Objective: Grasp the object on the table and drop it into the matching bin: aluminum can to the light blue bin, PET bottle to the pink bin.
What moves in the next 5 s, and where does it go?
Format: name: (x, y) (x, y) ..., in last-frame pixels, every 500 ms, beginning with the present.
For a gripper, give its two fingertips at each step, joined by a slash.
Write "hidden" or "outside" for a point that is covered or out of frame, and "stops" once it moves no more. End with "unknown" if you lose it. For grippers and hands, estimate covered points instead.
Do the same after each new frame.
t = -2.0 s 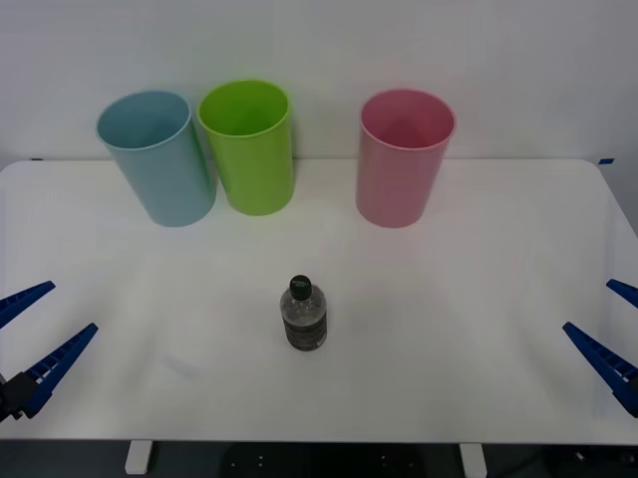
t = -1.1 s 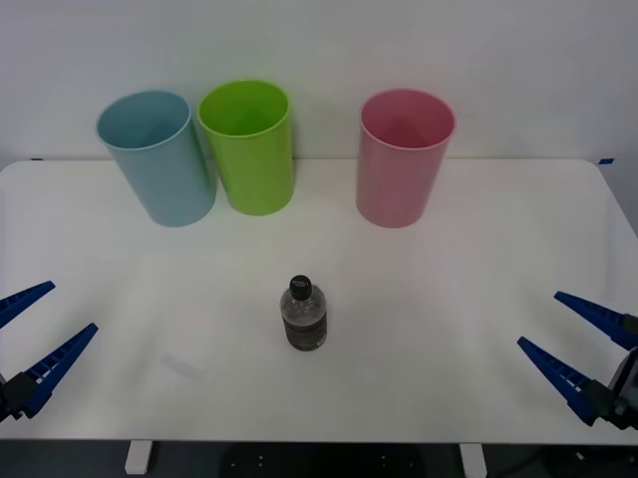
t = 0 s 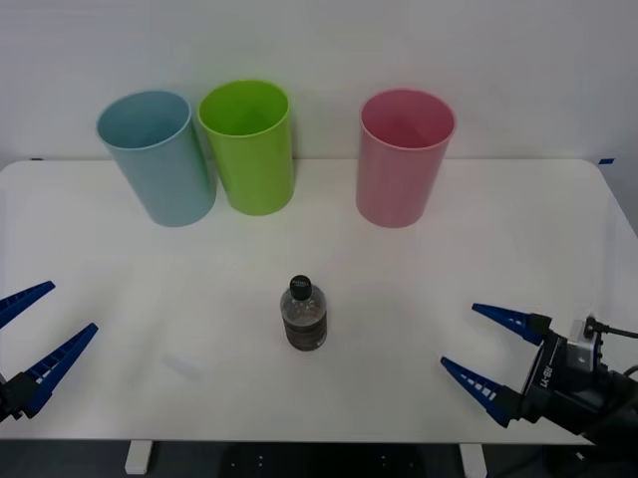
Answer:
PET bottle with black cap: (304, 316) (304, 316) (304, 316) (304, 316) (304, 316) (304, 316) (304, 316) (305, 314) (308, 308) (324, 288) (366, 246)
robot's right gripper: (446, 358)/(475, 309) (406, 357)/(435, 309) (367, 350)/(396, 302) (340, 351)/(370, 299) (310, 350)/(342, 297) (285, 341)/(318, 291) (273, 336)/(307, 287) (281, 324)/(303, 294) (288, 311)/(296, 300) (301, 289)/(310, 279) (347, 245)/(357, 237)

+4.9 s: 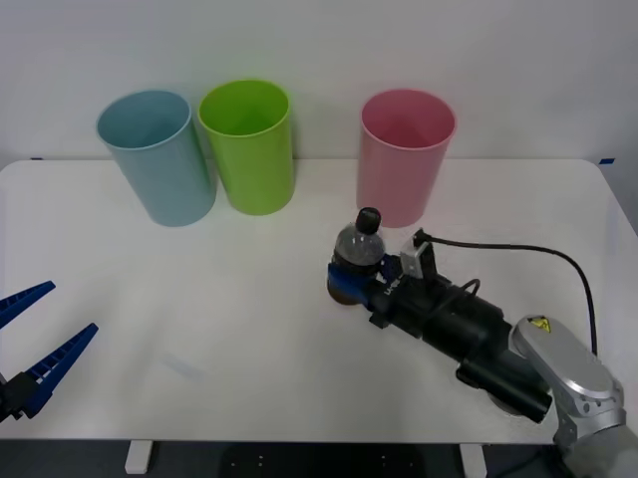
PET bottle with black cap: (355, 260) (398, 209) (431, 157) (443, 96) (442, 48) (428, 42) (412, 94) (398, 165) (394, 168) stops
robot's right gripper: (334, 259)/(343, 250) (374, 204)/(384, 198) (400, 153)/(409, 149) (421, 89)/(431, 85) (410, 46)/(420, 42) (399, 48)/(410, 44) (390, 59)/(412, 51) (377, 64)/(423, 47) (373, 72)/(419, 53) (383, 111)/(427, 84) (401, 175)/(440, 137)

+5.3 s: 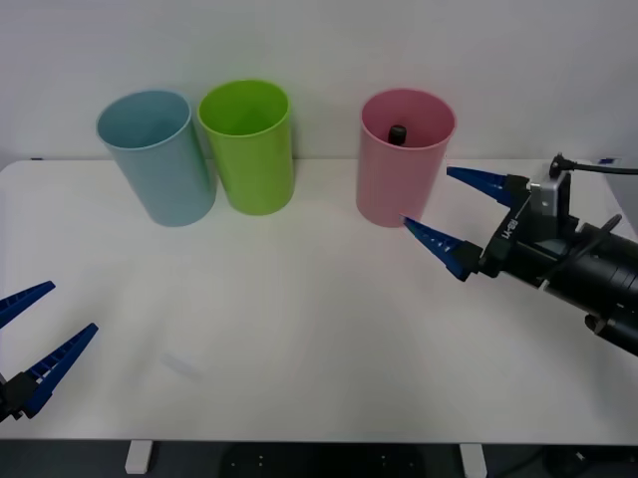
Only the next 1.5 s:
robot's right gripper: (408, 213)/(446, 169) (419, 268)/(455, 218) (439, 303)/(471, 248) (450, 318)/(482, 266)

